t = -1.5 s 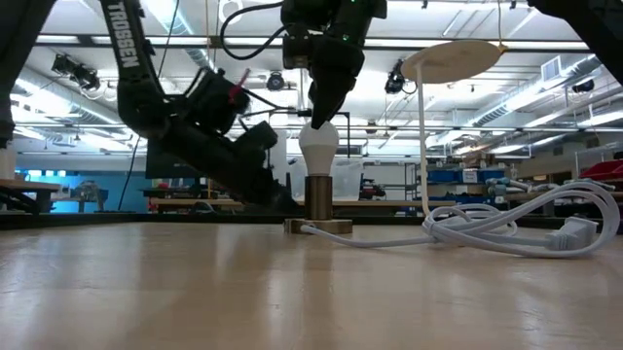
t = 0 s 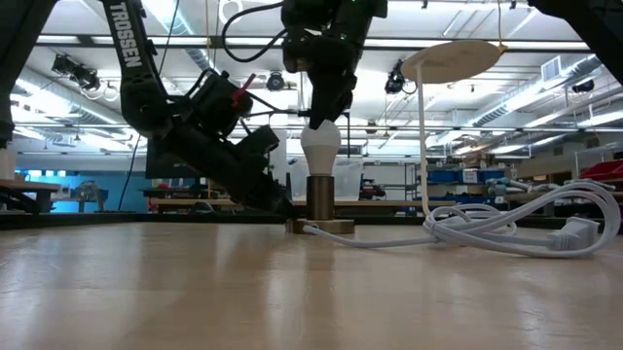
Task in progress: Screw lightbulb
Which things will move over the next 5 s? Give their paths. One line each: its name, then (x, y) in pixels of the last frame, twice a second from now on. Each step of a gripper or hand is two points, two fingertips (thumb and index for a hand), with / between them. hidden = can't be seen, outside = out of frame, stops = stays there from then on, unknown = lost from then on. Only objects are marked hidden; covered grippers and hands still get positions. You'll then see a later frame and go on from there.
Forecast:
human hand on the left: outside (590, 208)/(582, 214) (565, 202)/(555, 208) (543, 207)/(531, 214) (544, 207)/(532, 214) (545, 207)/(534, 214) (550, 207)/(540, 214) (565, 208)/(557, 216) (558, 205)/(548, 213) (538, 187)/(529, 187) (462, 120)/(454, 121)
robot's right gripper: (313, 128)/(316, 137) (304, 127)/(322, 137) (303, 120)/(316, 127) (319, 116)/(306, 119) (329, 134)/(313, 135) (321, 132)/(323, 138) (315, 127)/(329, 137) (328, 113)/(315, 116) (332, 131)/(310, 132) (330, 141)/(317, 143) (316, 136)/(332, 145)

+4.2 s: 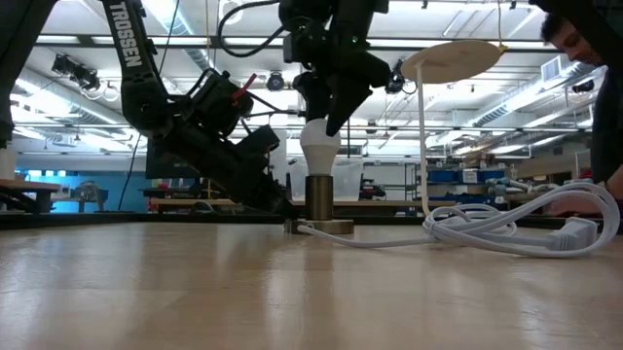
coiled white power cord: (506, 225) (505, 225) (493, 225) (492, 225) (492, 225) (491, 225) (491, 225) (491, 225) (491, 225) (481, 225) (473, 225)
white lamp with disc head: (445, 92) (445, 92) (445, 92) (472, 99) (510, 111) (570, 136) (596, 148) hidden hidden hidden hidden
human hand on the left: (553, 204)/(543, 212) (528, 175)/(520, 170) (418, 83)/(411, 88) (450, 76)/(441, 84) (496, 78)/(486, 85) (558, 105)/(552, 113) (574, 126)/(570, 137) outside outside outside outside
robot's right gripper: (330, 135)/(309, 135) (322, 138)/(322, 143) (320, 129)/(328, 136) (321, 112)/(304, 118) (322, 129)/(304, 133) (313, 129)/(315, 138) (301, 113)/(311, 125) (324, 120)/(305, 123) (329, 143)/(309, 144) (310, 140)/(327, 150) (308, 109)/(305, 119)

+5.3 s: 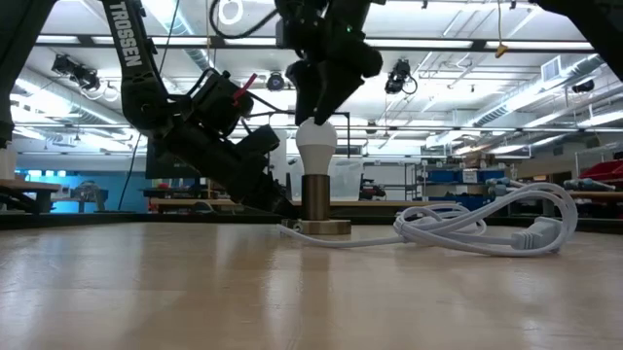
white light bulb: (316, 145) (315, 145) (314, 144) (312, 144) (313, 144) (312, 144) (299, 143) stops
brass lamp socket base: (315, 209) (316, 209) (314, 209) (313, 209) (313, 209) (309, 209) (299, 209) stops
coiled white power cord: (473, 225) (474, 225) (463, 225) (454, 225) (454, 225) (437, 225) (356, 225) (356, 225) (347, 225) (324, 225) (326, 225)
clear plastic bin: (326, 180) (326, 180) (326, 180) (326, 180) (326, 180) (326, 180) (326, 180) (334, 179) (358, 167) (405, 139) (430, 173)
human hand on the left: outside outside outside outside outside (507, 201)/(502, 206) (426, 178)/(418, 181) (391, 168)/(384, 171) (382, 149)/(378, 149) (414, 115)/(412, 110) (409, 153)/(407, 149)
robot's right gripper: (317, 122)/(297, 123) (327, 147)/(305, 146) (304, 140)/(322, 151) (308, 117)/(300, 122) (322, 139)/(301, 141) (303, 138)/(312, 148) (293, 116)/(303, 130) (304, 122)/(292, 126) (303, 132)/(296, 138) (287, 128)/(306, 141) (306, 98)/(298, 107)

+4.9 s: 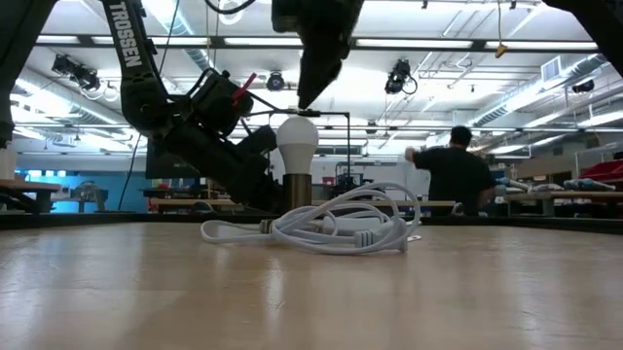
robot's left gripper: (293, 221)/(293, 221) (293, 221)/(293, 221) (293, 222)/(293, 222) (293, 221)/(293, 221) (295, 219)/(295, 219) (295, 218)/(295, 218) (293, 210)/(293, 210) (280, 192)/(280, 192) (279, 174)/(279, 174) stops
robot's right gripper: (300, 95)/(301, 108) (300, 113)/(285, 116) (298, 124)/(290, 131) (285, 120)/(299, 132) (273, 125)/(302, 137) (291, 76)/(310, 92) (336, 106)/(345, 111) (325, 139)/(330, 144) (324, 138)/(326, 141) (327, 143)/(328, 145) (324, 151)/(324, 152)

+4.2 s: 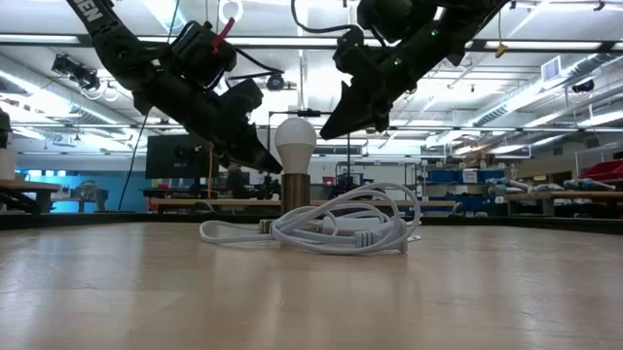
brass lamp socket base: (295, 209) (295, 209) (294, 209) (294, 209) (294, 209) (294, 209) (294, 208) (297, 208) (300, 206) (306, 201) (299, 207)
robot's left gripper: (280, 169)/(280, 169) (276, 174)/(276, 174) (277, 166)/(277, 166) (278, 160)/(278, 160) (278, 160)/(278, 160) (273, 164)/(273, 164) (277, 154)/(277, 154) (277, 155)/(277, 155) (278, 153)/(278, 153) (279, 152)/(279, 152) (275, 158)/(275, 158)
robot's right gripper: (321, 136)/(323, 138) (328, 145)/(330, 147) (319, 152)/(319, 152) (316, 149)/(316, 149) (316, 149)/(316, 149) (316, 149)/(316, 149) (317, 150)/(317, 151) (315, 148)/(316, 148) (315, 148)/(316, 149) (316, 142)/(316, 143) (320, 147)/(321, 148)

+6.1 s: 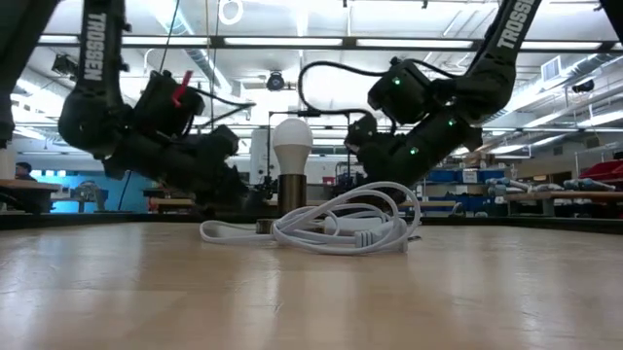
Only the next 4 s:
white light bulb: (292, 145) (317, 146) (322, 146) stops
brass lamp socket base: (292, 209) (317, 209) stops
robot's left gripper: (270, 208)/(270, 208) (298, 199)/(298, 199) (281, 195)/(281, 195) (254, 164)/(254, 164) (253, 154)/(253, 154) (279, 177)/(279, 177) (283, 163)/(283, 163) (263, 138)/(263, 138) (258, 162)/(258, 162)
robot's right gripper: (334, 227)/(334, 227) (352, 215)/(352, 215) (371, 199)/(371, 200) (369, 169)/(369, 169) (363, 154)/(363, 156) (357, 146)/(357, 150) (359, 139)/(358, 143) (386, 122)/(386, 123) (396, 108)/(395, 109)

